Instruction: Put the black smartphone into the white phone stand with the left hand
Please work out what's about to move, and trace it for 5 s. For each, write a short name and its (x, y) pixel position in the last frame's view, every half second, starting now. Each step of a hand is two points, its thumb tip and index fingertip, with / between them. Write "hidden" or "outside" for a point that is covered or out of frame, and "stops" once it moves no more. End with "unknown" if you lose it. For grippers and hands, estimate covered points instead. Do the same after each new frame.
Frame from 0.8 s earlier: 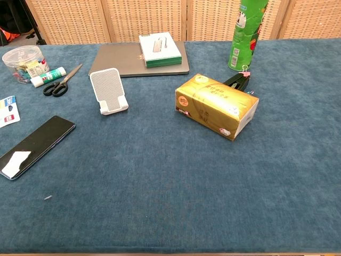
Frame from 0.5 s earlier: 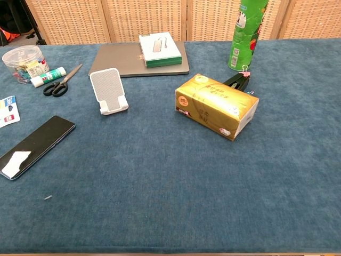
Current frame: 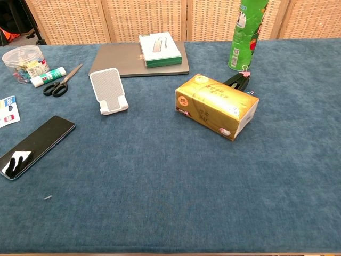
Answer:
black smartphone: (34, 146) (34, 146) (34, 146) (38, 149) (66, 150) (71, 150) (71, 150) (71, 150) (68, 153) (63, 130) (63, 98)
left robot hand: outside outside (1, 158)/(20, 93) (14, 154)/(39, 100) (46, 164)/(75, 109) (38, 170)/(88, 116) (43, 174)/(100, 129) (48, 178)/(110, 140) (51, 180)/(111, 147) (55, 159)/(98, 133) (60, 127)/(92, 108)

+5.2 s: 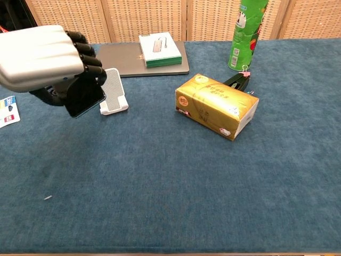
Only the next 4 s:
black smartphone: (72, 75) (96, 51) (99, 60) (100, 55) (106, 58) (108, 65) (106, 73) stops
left robot hand: (65, 102)/(100, 83) (85, 75)/(128, 72) (87, 81)/(128, 81) (91, 77)/(130, 77) (97, 82)/(135, 80) (100, 88)/(137, 85) (99, 89)/(140, 86) (86, 85)/(139, 75) (66, 85)/(131, 53)

